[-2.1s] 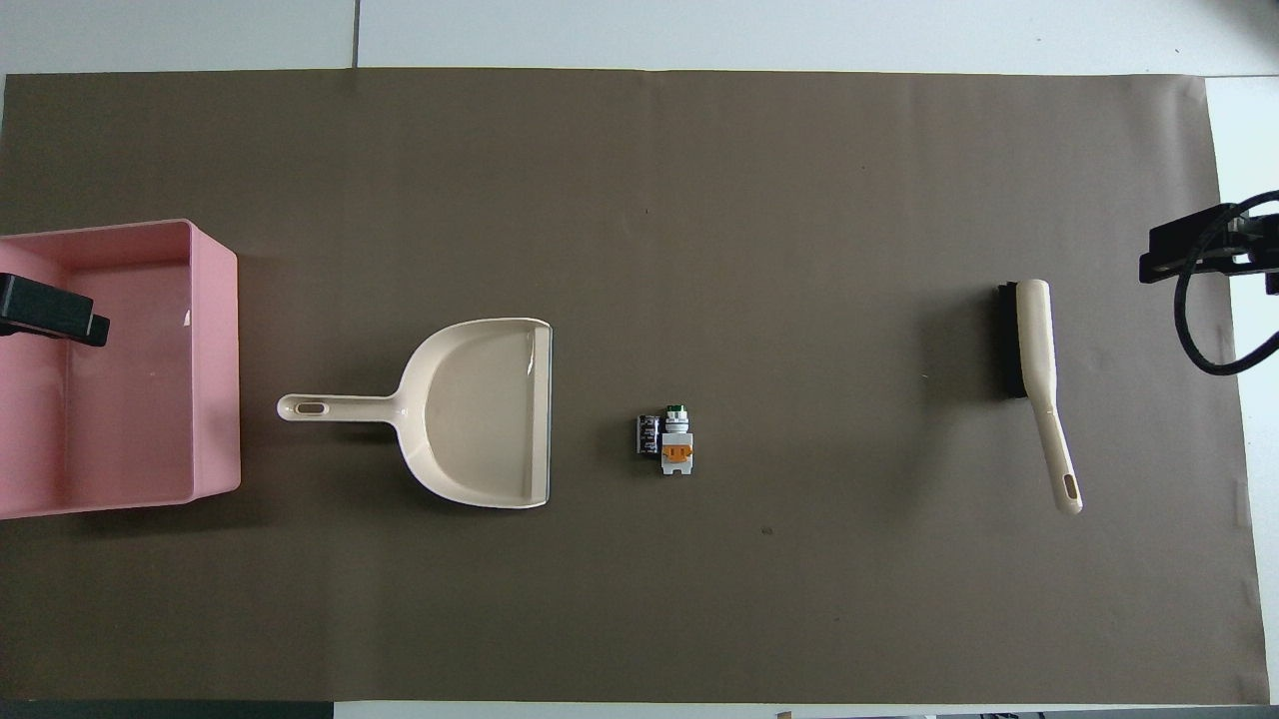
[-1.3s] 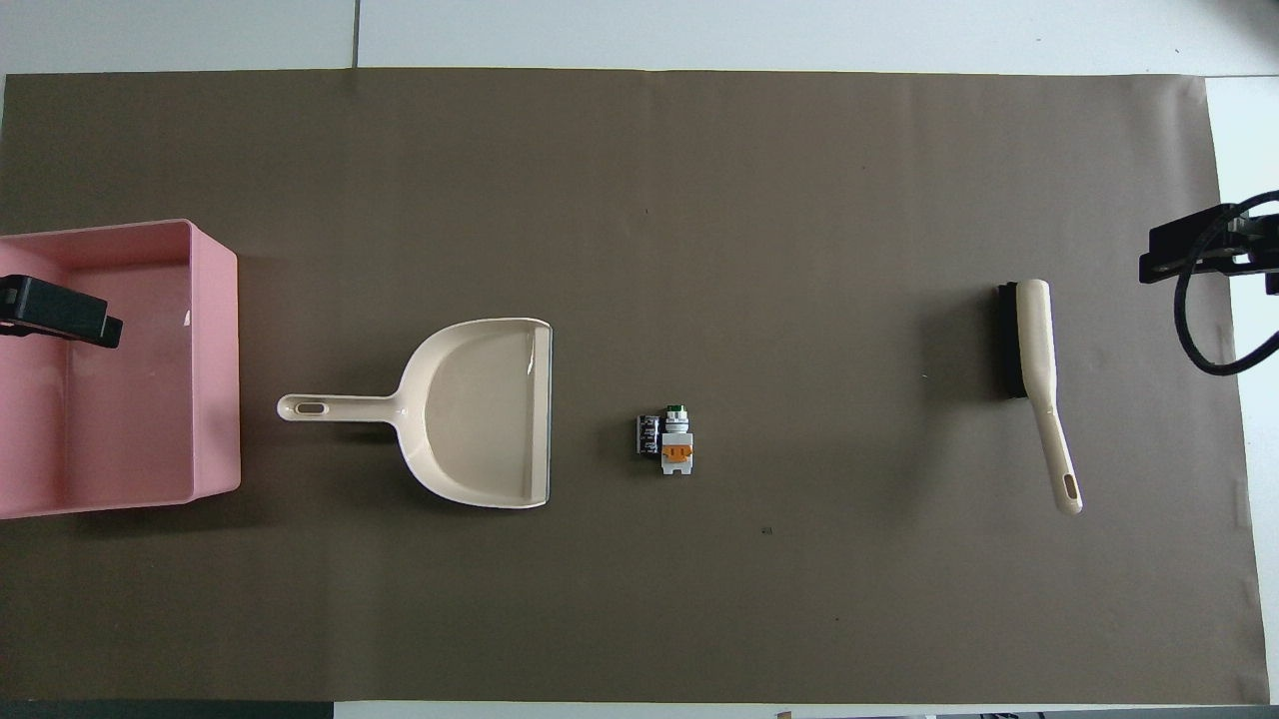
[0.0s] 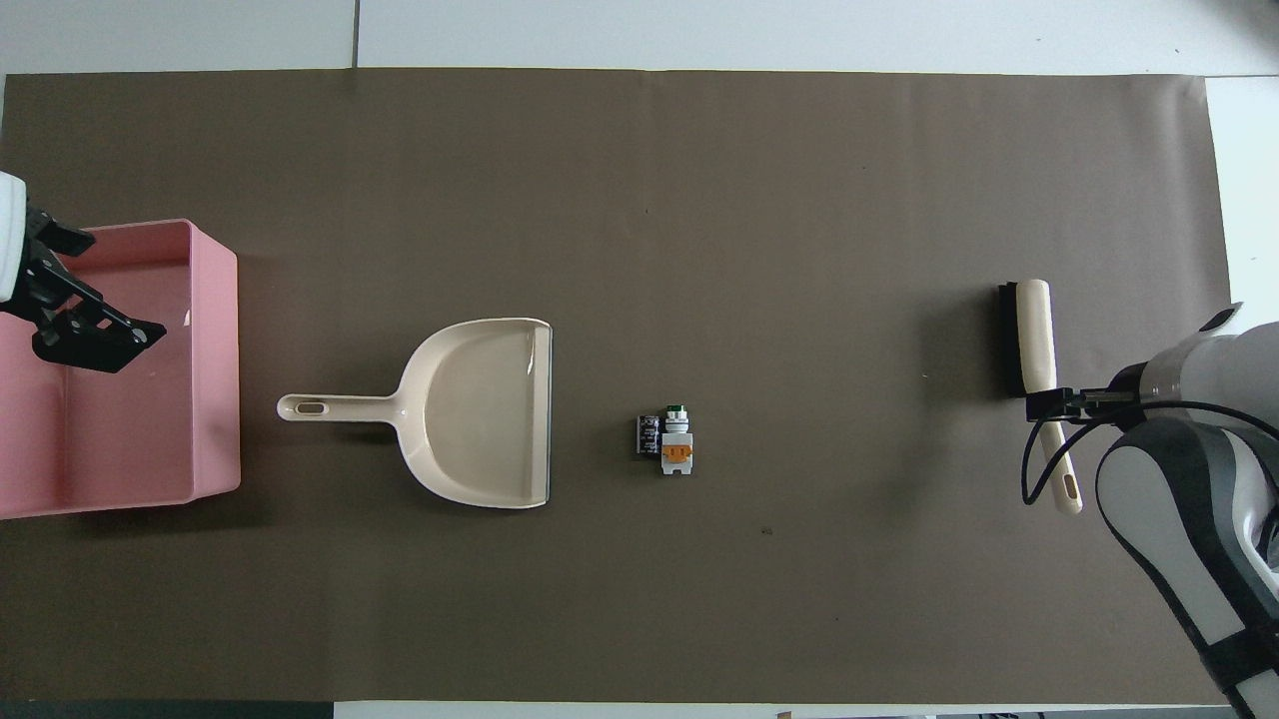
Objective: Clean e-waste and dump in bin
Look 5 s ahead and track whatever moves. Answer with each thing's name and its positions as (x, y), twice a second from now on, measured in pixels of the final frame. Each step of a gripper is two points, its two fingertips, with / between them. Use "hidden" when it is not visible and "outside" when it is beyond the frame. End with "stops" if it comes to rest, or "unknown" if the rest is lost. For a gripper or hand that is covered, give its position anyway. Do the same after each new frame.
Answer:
beige dustpan: (452, 411) (452, 411) (452, 411) (452, 411) (452, 411) (452, 411) (450, 412) (429, 397) (463, 412) (503, 419) (490, 411)
beige hand brush: (1039, 383) (1039, 383) (1039, 383) (1034, 380) (972, 390) (843, 430) (783, 477) (753, 499) (703, 492) (624, 479) (572, 459)
black capacitor: (647, 435) (647, 435) (647, 435) (647, 435) (647, 435) (647, 435) (647, 435) (647, 435) (638, 435) (569, 435) (514, 434)
white push-button switch: (677, 441) (677, 441) (677, 441) (677, 441) (677, 441) (677, 441) (677, 441) (677, 441) (668, 440) (597, 430) (544, 416)
robot's left gripper: (149, 336)/(86, 249) (251, 388)/(234, 297) (321, 428)/(316, 347) (354, 445)/(353, 371) (365, 454)/(364, 383) (371, 447)/(368, 385) (372, 427)/(371, 402) (338, 405)/(338, 378) (385, 427)/(383, 401) (423, 432)/(422, 406) (416, 430)/(415, 405)
robot's right gripper: (1112, 413)/(1034, 410) (1095, 430)/(1022, 427) (1088, 435)/(1023, 433) (1057, 436)/(1037, 436) (972, 422)/(951, 421) (840, 482)/(819, 479) (791, 539)/(770, 536) (764, 557)/(743, 556) (715, 552)/(695, 551) (632, 544)/(612, 543) (570, 524)/(550, 523)

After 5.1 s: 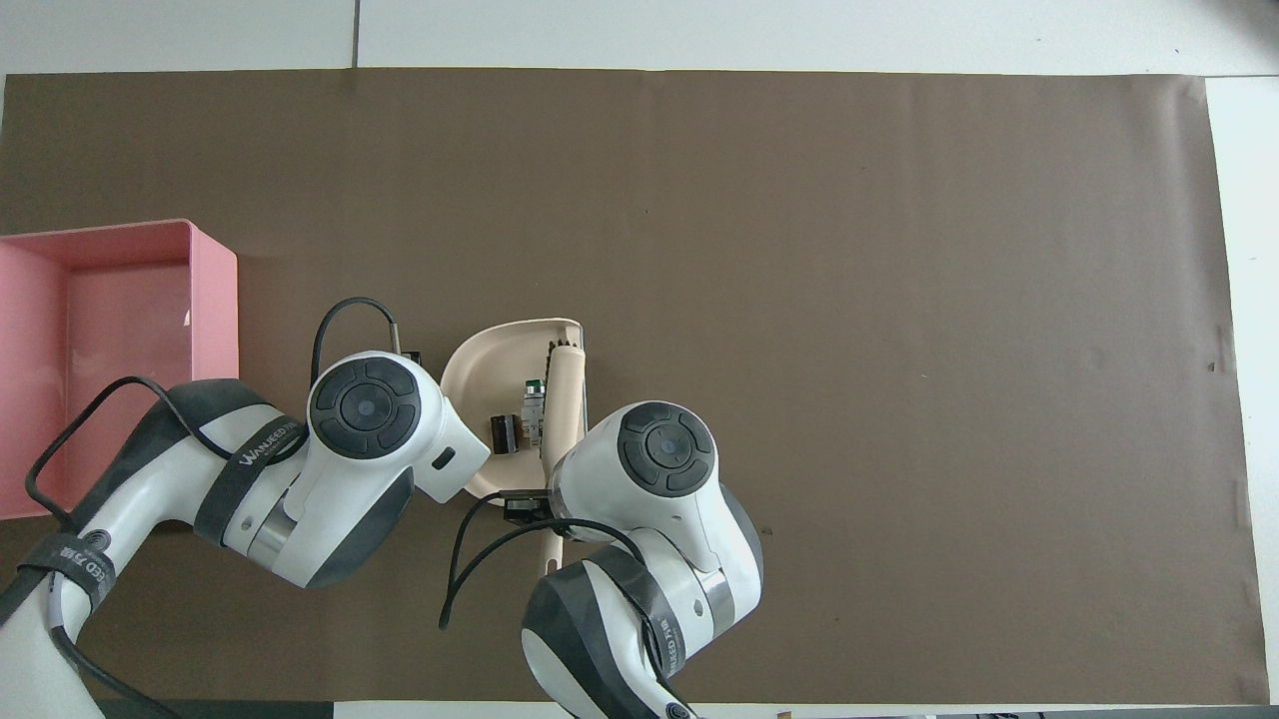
beige dustpan: (486, 409) (477, 403) (443, 387) (301, 347) (94, 333) (7, 358) (6, 370) (8, 381) (4, 389) (112, 373) (316, 403)
beige hand brush: (562, 455) (568, 456) (697, 424) (917, 360) (1063, 387) (1067, 405) stops
black capacitor: (504, 433) (463, 425) (438, 411) (286, 379) (100, 362) hidden hidden (170, 389) (170, 389) hidden hidden
white push-button switch: (534, 413) (527, 405) (493, 391) (352, 352) (146, 342) (30, 371) hidden hidden hidden hidden hidden
robot's left gripper: (411, 426)/(410, 401) (402, 414)/(402, 389) (363, 400)/(362, 374) (214, 369)/(211, 341) outside outside outside outside outside outside (222, 394)/(228, 365)
robot's right gripper: (564, 520)/(544, 520) (573, 530)/(552, 530) (709, 503)/(685, 503) (928, 425)/(904, 425) (1103, 452)/(1079, 454) (1096, 462)/(1075, 464) (1111, 458)/(1090, 459) (1099, 455)/(1078, 455) (1093, 455)/(1073, 455) (1118, 433)/(1047, 438) (1164, 314)/(1072, 325)

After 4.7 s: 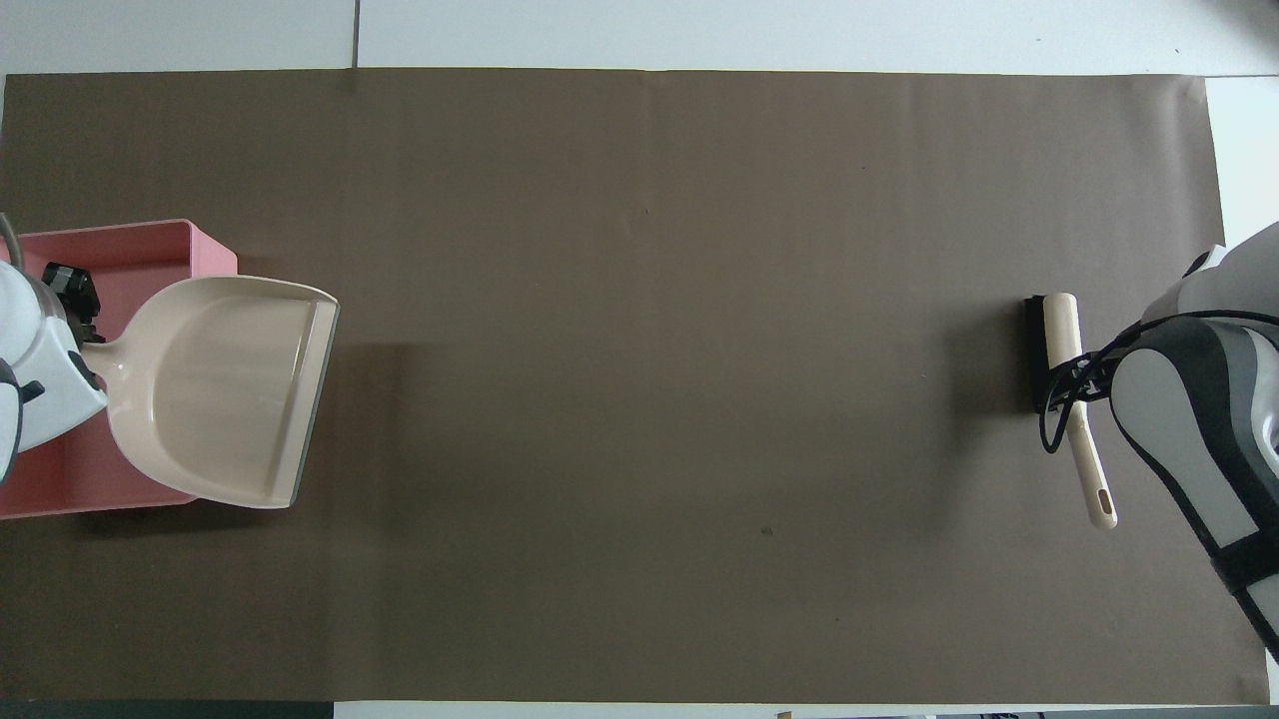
beige dustpan: (196, 385) (386, 414) (452, 417) stops
robot's left gripper: (63, 368)/(73, 337) (288, 407)/(293, 380) (365, 412)/(368, 387) (364, 429)/(371, 376) (337, 444)/(302, 373) (280, 404)/(195, 383) (169, 341)/(64, 342) (98, 320)/outside (82, 316)/outside (37, 322)/outside (32, 328)/outside
robot's right gripper: (1121, 396)/(1042, 404) (1209, 278)/(1108, 288) outside/(1212, 257) outside/(1196, 292) outside/(1182, 289) (1277, 330)/(1162, 309) outside/(1166, 311) outside/(1159, 310) outside/(1163, 308) stops

